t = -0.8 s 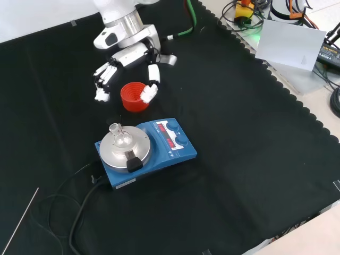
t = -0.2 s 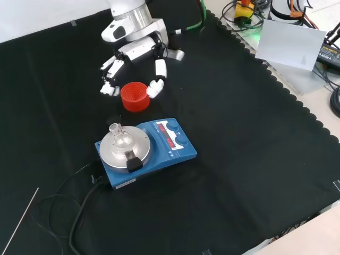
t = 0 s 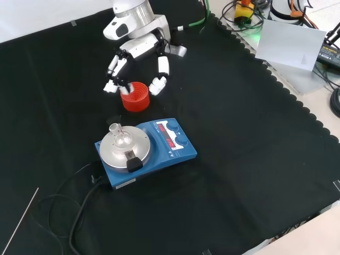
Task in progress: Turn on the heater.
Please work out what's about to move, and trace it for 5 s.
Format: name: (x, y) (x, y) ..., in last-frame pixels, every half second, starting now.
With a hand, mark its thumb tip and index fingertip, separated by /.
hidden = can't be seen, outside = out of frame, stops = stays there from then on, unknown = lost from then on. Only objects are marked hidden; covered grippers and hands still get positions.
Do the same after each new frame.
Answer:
white robot hand: (152, 93)/(109, 90) (158, 84)/(126, 91) (163, 82)/(139, 99) (175, 89)/(153, 111) (188, 96)/(167, 123) (198, 102)/(177, 132) (197, 103)/(177, 132) (195, 102)/(176, 131) (195, 104)/(178, 133) (196, 106)/(178, 135) (196, 108)/(178, 136)

